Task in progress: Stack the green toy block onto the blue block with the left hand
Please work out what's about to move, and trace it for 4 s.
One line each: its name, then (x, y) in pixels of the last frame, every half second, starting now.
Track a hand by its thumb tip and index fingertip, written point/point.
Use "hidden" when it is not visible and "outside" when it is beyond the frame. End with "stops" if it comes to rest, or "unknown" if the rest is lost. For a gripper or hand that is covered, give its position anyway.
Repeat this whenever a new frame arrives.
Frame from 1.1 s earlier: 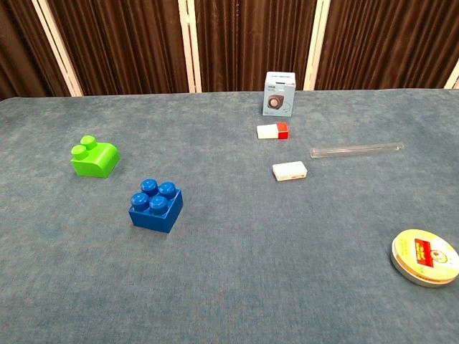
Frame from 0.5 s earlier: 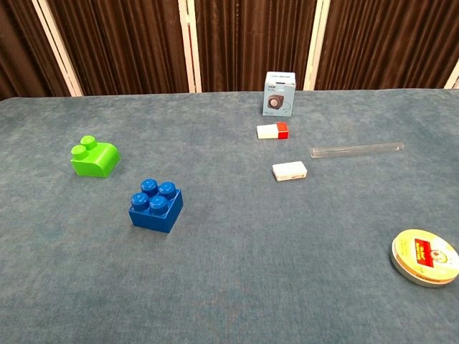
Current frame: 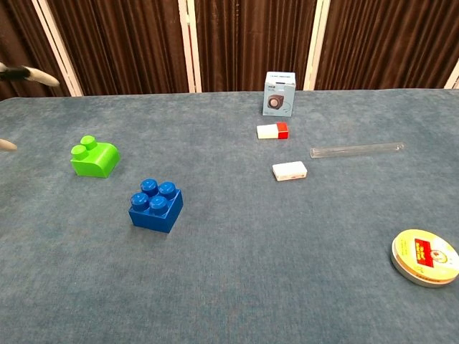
green toy block: (95, 158) (95, 158) (95, 156) (98, 152) (116, 148) (140, 171) (146, 182) (151, 188) (153, 190)
five-fingered robot hand: (15, 148)/(57, 84) (70, 160)/(106, 108) (83, 165)/(112, 123) (91, 161)/(108, 131) (104, 160)/(127, 125) (128, 183)/(152, 147) (135, 194)/(160, 159) (140, 200)/(165, 164) (141, 204)/(172, 166)

